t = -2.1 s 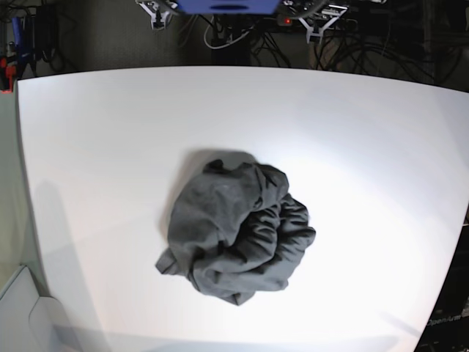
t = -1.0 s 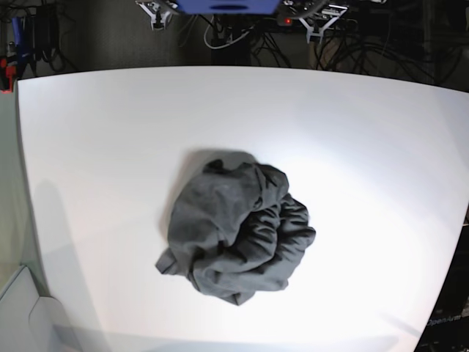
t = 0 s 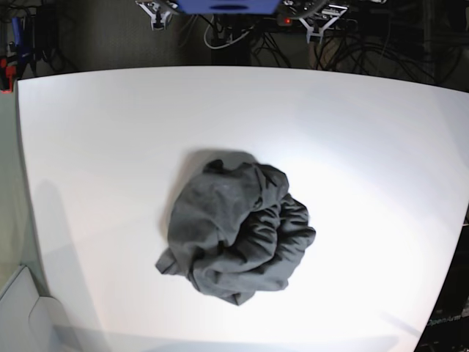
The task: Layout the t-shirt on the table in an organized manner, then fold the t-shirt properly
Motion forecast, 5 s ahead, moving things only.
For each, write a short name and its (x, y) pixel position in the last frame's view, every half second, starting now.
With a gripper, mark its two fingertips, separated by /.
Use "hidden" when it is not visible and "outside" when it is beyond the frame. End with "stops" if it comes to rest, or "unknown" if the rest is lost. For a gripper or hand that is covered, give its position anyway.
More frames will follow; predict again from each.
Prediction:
robot's left gripper: (308, 11)/(308, 11) (308, 11)/(308, 11) (308, 11)/(308, 11) (312, 12)/(312, 12) (326, 16)/(326, 16) (329, 16)/(328, 16) (345, 35)/(345, 35) (372, 66)/(372, 66) (380, 73)/(365, 73) (371, 57)/(357, 58) (397, 97)/(382, 98)
robot's right gripper: outside outside outside outside outside (135, 2)/(134, 2) (128, 19)/(126, 20) (131, 51)/(119, 53) (140, 108)/(127, 110) (187, 185)/(169, 197) (212, 223)/(196, 238)

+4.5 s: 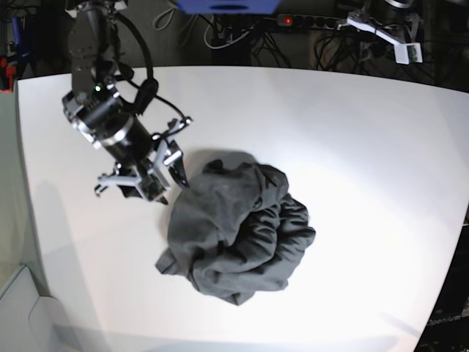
dark grey t-shirt: (237, 231) (237, 231) (237, 231) (237, 231) (237, 231) (237, 240) (238, 251) (222, 267) (207, 285) (223, 290) (235, 292)
robot's left gripper: (371, 57)/(357, 58) (397, 97)/(382, 98) (412, 105)/(398, 106) (412, 105)/(398, 107) (412, 114)/(398, 116) (412, 115)/(397, 117) (412, 115)/(397, 117) (412, 113)/(398, 115) (411, 114)/(397, 116) (412, 118)/(398, 120) (413, 121)/(399, 123)
robot's right gripper: (187, 185)/(169, 197) (212, 223)/(196, 238) (231, 217)/(217, 229) (235, 214)/(221, 226) (229, 211)/(215, 223) (222, 235)/(221, 236) (204, 305)/(203, 306) outside outside outside outside

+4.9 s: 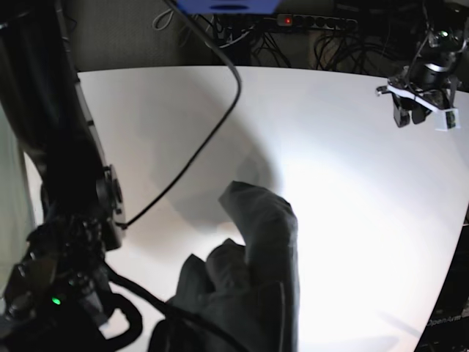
dark grey t-shirt: (239, 292) (222, 291) (205, 291) (188, 290) (222, 268) (252, 250) (274, 238) (278, 236) (279, 236) (279, 236) (275, 250)
robot's left gripper: (413, 121)/(398, 123) (414, 121)/(399, 123) (414, 121)/(400, 123) (414, 121)/(400, 123) (425, 121)/(411, 124) stops
robot's right gripper: outside outside outside outside outside outside (333, 310)/(318, 342) (279, 262)/(261, 290) (243, 225)/(225, 247) (236, 228)/(223, 243) (257, 310)/(257, 310)

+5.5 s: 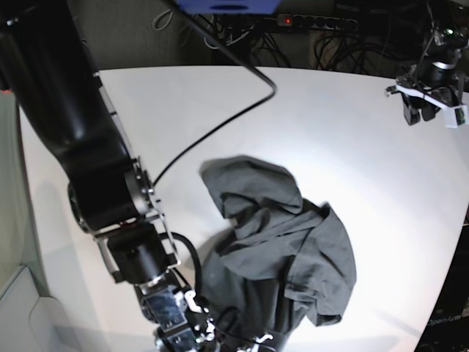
dark grey t-shirt: (271, 257) (269, 254) (268, 253) (268, 253) (268, 253) (268, 253) (268, 253) (272, 248) (281, 236) (288, 227) (292, 219)
robot's left gripper: (423, 119)/(409, 122) (422, 114)/(408, 117) (422, 114)/(408, 117) (423, 115)/(409, 118) (422, 115)/(409, 118) (423, 120)/(409, 123) (423, 120)/(409, 123) (424, 120)/(410, 123) (443, 123)/(429, 126) (460, 122)/(446, 124) (468, 123)/(455, 126)
robot's right gripper: outside outside (225, 295)/(197, 306) (252, 267)/(223, 280) (242, 251)/(214, 263) (239, 237)/(213, 249) (242, 250)/(225, 258) (251, 266)/(250, 266) (367, 184)/(366, 186) (381, 121)/(381, 122) (366, 124)/(354, 148)

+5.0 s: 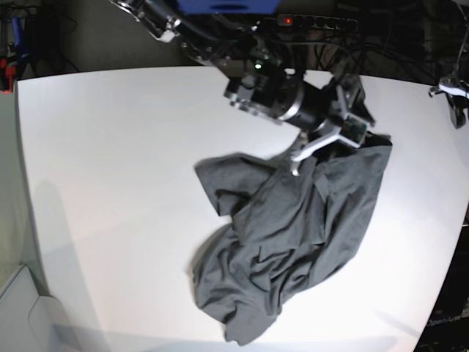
dark grey t-shirt: (292, 219) (292, 219) (292, 219) (292, 219) (292, 219) (292, 219) (292, 219) (292, 219) (292, 219) (295, 218) (302, 218)
robot's left gripper: (468, 123)/(455, 126) (372, 192)/(356, 191) (349, 192)/(336, 193) (329, 183)/(315, 183) (324, 182)/(310, 181) (339, 179)/(325, 179) (333, 185)/(319, 186) (331, 177)/(317, 178) (340, 181)/(339, 181) (380, 235)/(380, 235) (452, 243)/(451, 244)
robot's right gripper: (366, 124)/(354, 148) (256, 177)/(238, 195) (230, 178)/(211, 194) (230, 181)/(211, 196) (230, 180)/(211, 195) (229, 181)/(210, 196) (228, 179)/(209, 195) (225, 179)/(206, 195) stops

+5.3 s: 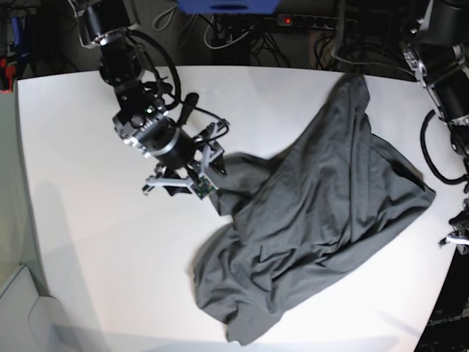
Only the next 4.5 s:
dark grey t-shirt: (306, 217) (306, 217) (306, 217) (311, 218) (315, 218) (315, 219) (323, 219) (331, 220) stops
robot's left gripper: (461, 252)/(460, 252) (405, 220)/(402, 221) (397, 191)/(396, 192) (399, 186)/(399, 186) (423, 232)/(423, 232) (379, 207)/(378, 207) (398, 176)/(398, 176) (418, 188)/(418, 188) (414, 190)/(414, 190) (415, 190)/(414, 190)
robot's right gripper: (223, 172)/(205, 187) (219, 175)/(201, 190) (219, 174)/(201, 189) (219, 174)/(201, 188) (218, 173)/(200, 188) (217, 174)/(199, 188) (217, 174)/(199, 189) (229, 163)/(212, 177) (249, 184)/(232, 198) (261, 178)/(245, 191)

